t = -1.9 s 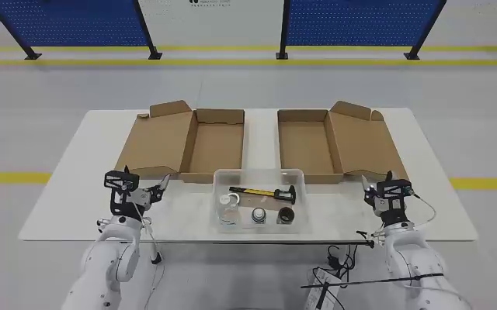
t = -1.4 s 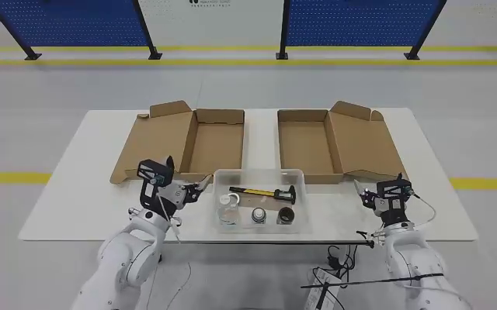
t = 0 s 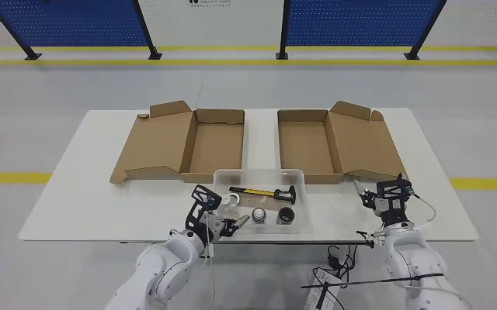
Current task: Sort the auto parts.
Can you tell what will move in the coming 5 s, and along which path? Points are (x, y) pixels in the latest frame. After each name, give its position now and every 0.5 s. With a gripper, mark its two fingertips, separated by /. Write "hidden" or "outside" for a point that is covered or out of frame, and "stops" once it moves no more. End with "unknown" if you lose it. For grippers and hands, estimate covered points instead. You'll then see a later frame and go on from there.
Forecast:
clear plastic water bottle: (228, 211) (230, 208) (229, 203) (232, 198) (240, 209) (239, 199) (234, 183) (231, 171) (227, 163) (210, 142) (206, 143)
robot's left gripper: (216, 198)/(252, 223) (215, 196)/(250, 218) (223, 193)/(243, 205) (226, 183)/(247, 196) (234, 185)/(253, 207) (234, 200)/(249, 230) (222, 169)/(242, 190) (227, 155)/(249, 172) (222, 147)/(245, 164) (202, 128)/(226, 138) (196, 133)/(218, 141)

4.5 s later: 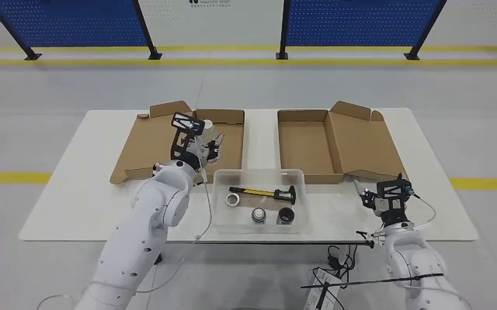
clear plastic water bottle: (210, 142) (206, 143) (203, 145) (201, 147) (200, 149) (199, 151) (196, 153) (194, 155) stops
robot's left gripper: (202, 128)/(226, 138) (196, 133)/(218, 141) (195, 135)/(218, 142) (189, 129)/(211, 134) (192, 135)/(213, 139) (191, 140)/(211, 144) (188, 142)/(211, 147) (176, 144)/(215, 151) (172, 133)/(214, 139) (199, 139)/(239, 161) (227, 164)/(256, 196)

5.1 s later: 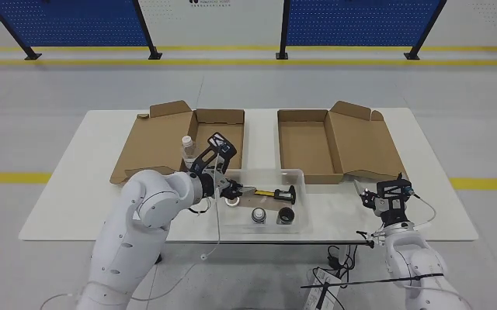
small white-capped labeled bottle: (259, 215) (259, 215) (259, 215) (259, 215) (259, 215) (259, 215) (258, 215) (259, 213) (260, 209) (261, 206) (273, 223)
robot's left gripper: (227, 164)/(256, 196) (230, 167)/(259, 199) (251, 184)/(284, 211) (245, 199)/(280, 220) (242, 205)/(277, 222) (243, 208)/(273, 222) (247, 209)/(270, 219) (249, 211)/(267, 220) (248, 207)/(266, 215) (254, 197)/(270, 207) (266, 205)/(281, 220)

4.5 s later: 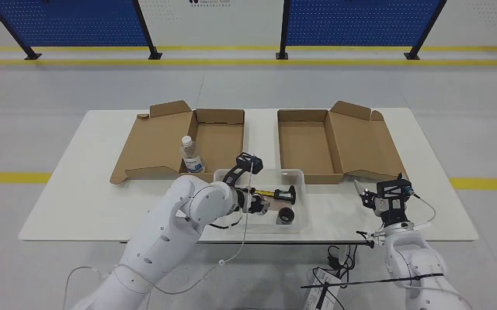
small white-capped labeled bottle: (261, 206) (273, 223) (277, 228) (270, 218) (259, 196) (247, 171) (236, 152) (228, 154) (221, 157) (215, 160) (213, 163)
robot's left gripper: (254, 197)/(270, 207) (266, 205)/(281, 220) (277, 224)/(288, 243) (266, 211)/(278, 227) (249, 174)/(263, 186) (231, 144)/(248, 153) (231, 145)/(248, 153) (216, 142)/(234, 146) (210, 147)/(227, 149) (210, 153)/(226, 155) (207, 157)/(224, 159)

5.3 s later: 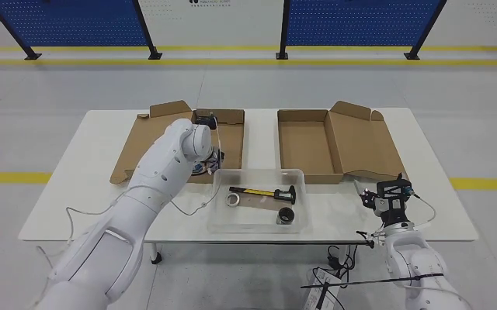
robot's left gripper: (207, 159)/(224, 161) (208, 161)/(223, 162) (199, 157)/(231, 160) (205, 145)/(244, 151) (232, 138)/(274, 152) (247, 157)/(287, 180) (255, 166)/(294, 190) (267, 190)/(308, 212) (265, 198)/(301, 220) (268, 202)/(290, 216) (267, 206)/(286, 218)

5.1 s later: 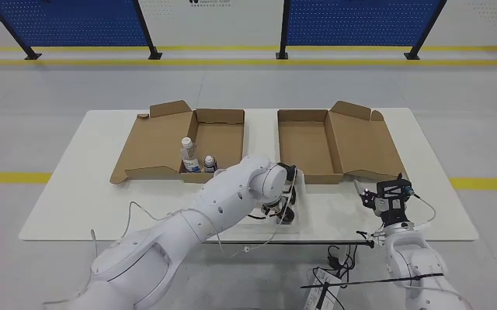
dark cylindrical cup: (286, 216) (286, 216) (287, 215) (293, 215) (300, 215) (304, 223) (301, 232) (287, 212) (279, 164) (255, 141) (246, 139)
robot's left gripper: (268, 207)/(287, 219) (273, 211)/(286, 219) (281, 213)/(282, 213) (284, 202)/(285, 203) (291, 203)/(292, 203) (299, 218)/(299, 218) (296, 226)/(297, 227) (282, 206)/(283, 206) (270, 157)/(271, 158) (250, 143)/(251, 143) (251, 144)/(251, 144)

